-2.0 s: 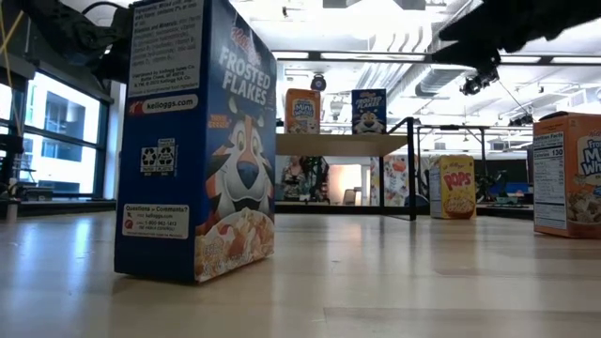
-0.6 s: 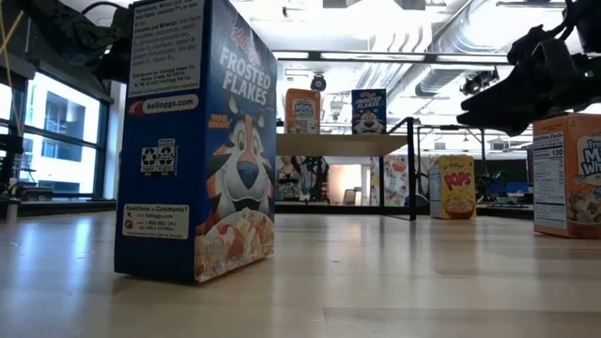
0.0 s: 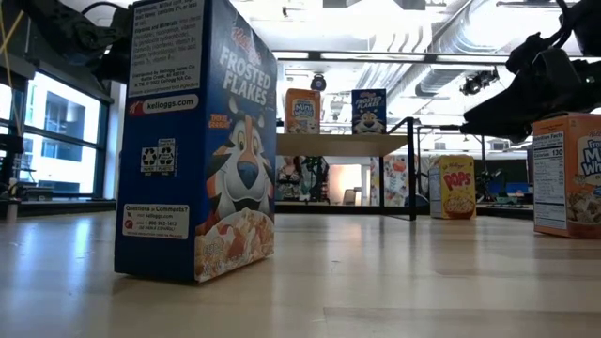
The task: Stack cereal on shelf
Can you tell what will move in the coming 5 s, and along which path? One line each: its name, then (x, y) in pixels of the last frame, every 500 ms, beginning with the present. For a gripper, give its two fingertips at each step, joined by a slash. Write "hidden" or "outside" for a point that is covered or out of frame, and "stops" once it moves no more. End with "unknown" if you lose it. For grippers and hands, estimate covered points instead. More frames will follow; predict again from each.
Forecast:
robot's left gripper: (224, 88)/(226, 83) (223, 91)/(224, 86) (222, 92)/(224, 88) (225, 99)/(227, 95) (220, 101)/(222, 97) (219, 101)/(221, 95) (218, 100)/(222, 93) (208, 90)/(213, 83) (200, 85)/(205, 79) (208, 89)/(213, 83) (211, 91)/(217, 85)

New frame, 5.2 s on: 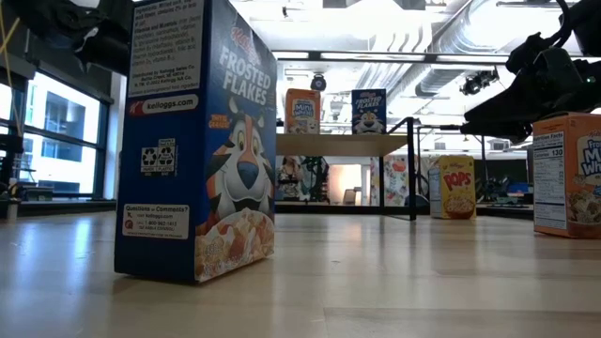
robot's left gripper: (208, 87)/(215, 81) (206, 64)/(212, 55) (216, 25)/(219, 11) outside (242, 7)/outside outside outside outside stops
robot's right gripper: (463, 118)/(459, 130) (463, 118)/(459, 130) (463, 118)/(459, 130) (462, 116)/(458, 128) (463, 110)/(457, 124) (466, 103)/(455, 119) (462, 113)/(455, 120) (467, 53)/(452, 77) (516, 24)/(495, 61) (585, 60)/(551, 91) (599, 95)/(560, 111)

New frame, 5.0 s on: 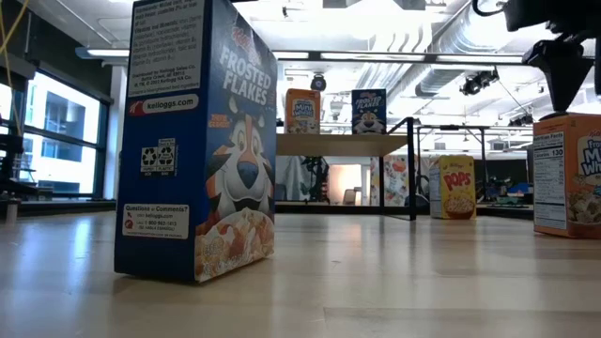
orange Mini-Wheats cereal box: (577, 175) (577, 175) (578, 175) (563, 164) (538, 145) (513, 127) (467, 118) (426, 110) (364, 92) (330, 89) (319, 97)
robot's left gripper: outside outside outside outside outside (258, 6)/outside (257, 8)/outside (257, 9)/outside (253, 17)/(265, 5) (248, 28)/(260, 19) (248, 29)/(260, 18)
robot's right gripper: (599, 95)/(560, 111) outside/(569, 133) outside/(573, 140) outside/(580, 140) outside/(583, 133) (529, 89)/(512, 97) (463, 86)/(456, 93) (436, 82)/(430, 89) (372, 63)/(370, 69) (338, 67)/(337, 72) (326, 81)/(325, 84)

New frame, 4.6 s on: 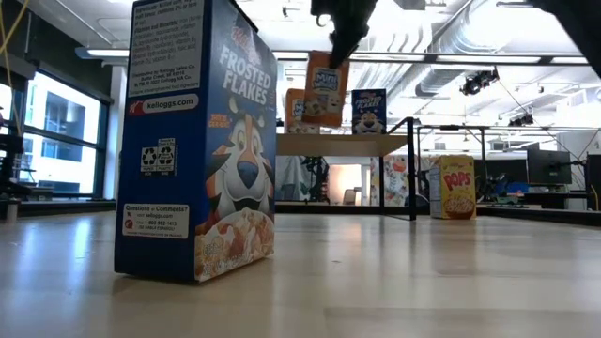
orange Mini-Wheats cereal box: (325, 89) (318, 99) (309, 99) (305, 101) (305, 103) (307, 105) stops
robot's right gripper: (334, 68)/(332, 73) (325, 81)/(324, 83) (316, 78)/(315, 80) (313, 81)/(312, 82) (314, 87)/(313, 88) (314, 88)/(313, 88) (314, 87)/(313, 88) (314, 88)/(313, 88) (311, 87)/(311, 87) (312, 88)/(311, 86) (314, 82)/(313, 80)

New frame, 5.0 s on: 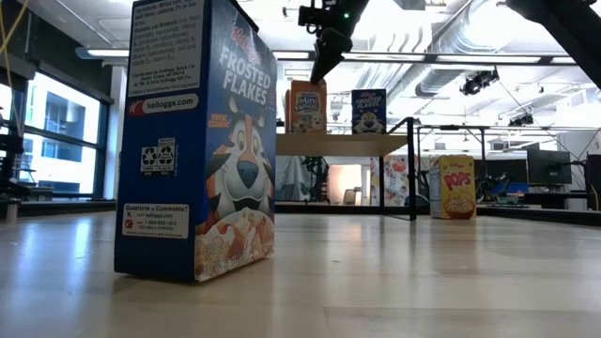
robot's left gripper: (249, 27)/(260, 18) (249, 27)/(260, 18) (249, 27)/(260, 18) (249, 27)/(260, 17) (211, 37)/(224, 27) (147, 66)/(166, 66) (126, 91)/(147, 94) (122, 113)/(142, 117) (124, 118)/(141, 122) (126, 119)/(142, 122) (128, 128)/(144, 128)
robot's right gripper: (314, 82)/(313, 80) (327, 41)/(327, 43) (366, 26)/(363, 37) outside/(373, 7) outside outside outside outside outside outside/(382, 2) outside/(382, 2)

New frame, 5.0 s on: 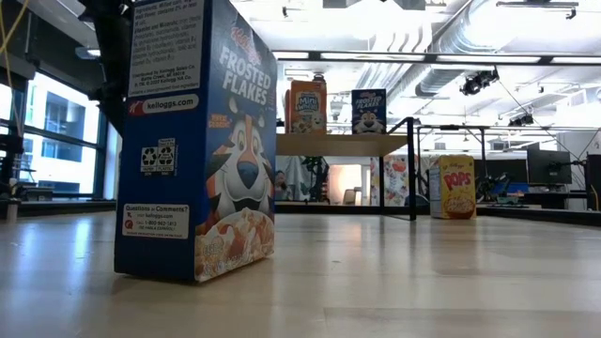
blue Frosted Flakes cereal box: (145, 184) (145, 184) (145, 184) (145, 184) (145, 184) (139, 180) (132, 176) (119, 154) (124, 141) (134, 133) hidden
robot's left gripper: (128, 128)/(144, 128) (138, 127)/(155, 126) (134, 132)/(151, 132) (133, 136)/(151, 135) (131, 146)/(147, 147) (134, 147)/(144, 148) (124, 142)/(132, 142) (108, 118)/(115, 116) (114, 106)/(118, 101) (130, 97)/(133, 90) (166, 79)/(168, 69)

